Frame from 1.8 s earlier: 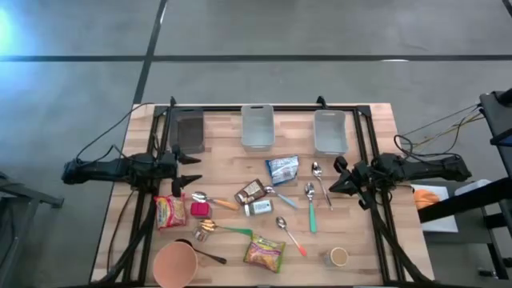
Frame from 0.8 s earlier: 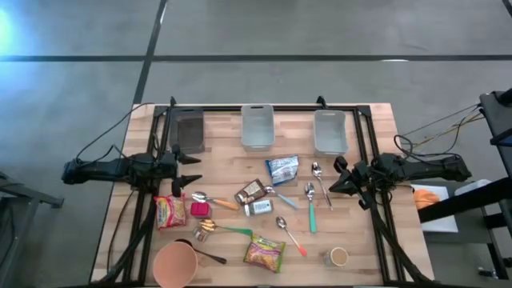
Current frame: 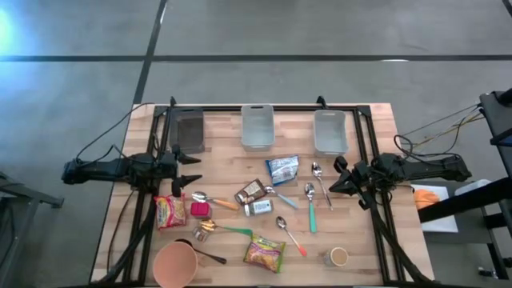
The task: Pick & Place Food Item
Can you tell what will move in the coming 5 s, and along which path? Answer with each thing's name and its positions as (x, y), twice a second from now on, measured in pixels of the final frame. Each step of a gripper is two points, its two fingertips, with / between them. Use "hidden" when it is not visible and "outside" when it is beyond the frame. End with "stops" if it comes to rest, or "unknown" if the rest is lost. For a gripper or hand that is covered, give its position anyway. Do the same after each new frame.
robot's left gripper: (201, 162)/(202, 177) (201, 162)/(202, 177) (201, 159)/(202, 175) (193, 143)/(194, 159) (213, 152)/(217, 165) (223, 172)/(220, 189) (220, 177)/(224, 185) (227, 185)/(235, 186) (230, 197)/(239, 199) (231, 203)/(240, 206) (237, 207)/(246, 213)
robot's right gripper: (329, 191)/(329, 190) (330, 190)/(329, 190) (334, 175)/(334, 175) (343, 164)/(343, 163) (337, 175)/(336, 174) (331, 200)/(330, 199) (329, 199)/(328, 199) (316, 196)/(316, 196) (304, 205)/(304, 204) (307, 191)/(307, 190) (315, 173)/(315, 172)

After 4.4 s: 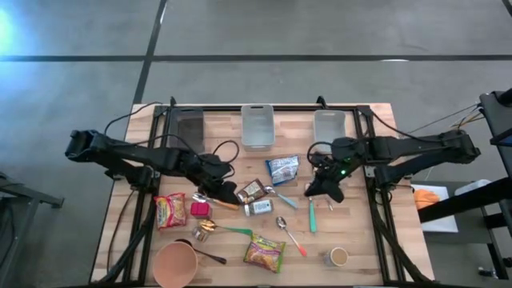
robot's left gripper: (230, 202)/(239, 205) (237, 206)/(245, 212) (243, 210)/(250, 217) (244, 212)/(252, 219) (248, 225)/(257, 232) (248, 232)/(257, 240) (247, 230)/(255, 240) (248, 234)/(254, 241) (251, 233)/(254, 237) stops
robot's right gripper: (305, 196)/(305, 195) (314, 175)/(314, 174) (319, 177)/(319, 177) (317, 184)/(317, 180) (316, 186)/(317, 176) (321, 185)/(321, 175) stops

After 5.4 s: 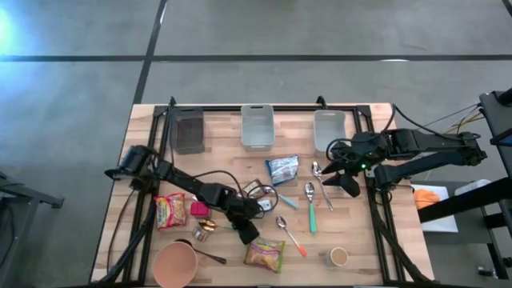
green and pink snack packet: (265, 253) (262, 244) (261, 244) (263, 239) (263, 223) (263, 204) (253, 184) (226, 156) (200, 128) (189, 116) (187, 112)
robot's left gripper: (252, 237)/(252, 237) (255, 231)/(255, 231) (253, 228)/(253, 229) (254, 222)/(254, 222) (262, 216)/(262, 216) (264, 203)/(264, 203) (243, 172)/(243, 172) (212, 137)/(212, 137) (192, 115)/(192, 115) (183, 104)/(183, 104) (181, 99)/(181, 99)

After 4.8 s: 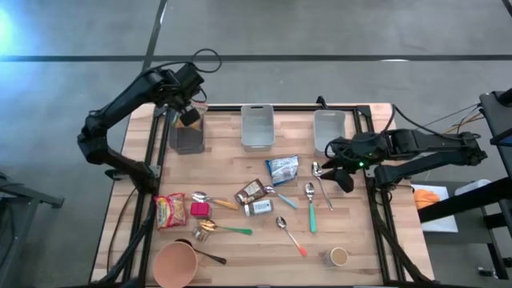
robot's left gripper: (182, 101)/(182, 101) (181, 98)/(181, 98) (179, 105)/(179, 105) (180, 106)/(180, 106) (186, 99)/(186, 99) (187, 100)/(187, 100) (188, 104)/(188, 104) (191, 106)/(191, 106) (194, 108)/(194, 108) (192, 110)/(192, 110) (195, 104)/(193, 110)

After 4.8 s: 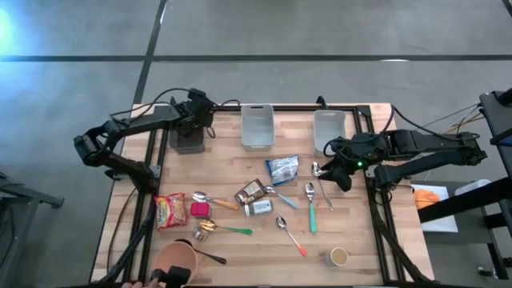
robot's left gripper: (194, 106)/(194, 109) (194, 101)/(191, 110) (190, 94)/(191, 106) (191, 110)/(196, 121) (197, 142)/(199, 154) (205, 184)/(202, 197) (202, 197)/(201, 211) (203, 196)/(200, 216) (202, 198)/(199, 218) (202, 200)/(199, 219) (204, 205)/(202, 216)

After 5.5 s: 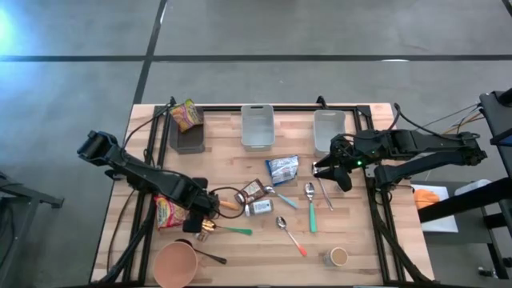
jar with pink lid: hidden hidden (230, 162) (237, 132) (250, 129) (253, 131) (253, 135) (251, 138) (250, 143) stops
robot's left gripper: (203, 204)/(202, 215) (207, 197)/(206, 209) (224, 160)/(225, 172) (231, 123)/(234, 133) (248, 122)/(249, 132) (250, 126)/(251, 136) (250, 132)/(250, 141) (250, 135)/(250, 144) (247, 140)/(247, 149) stops

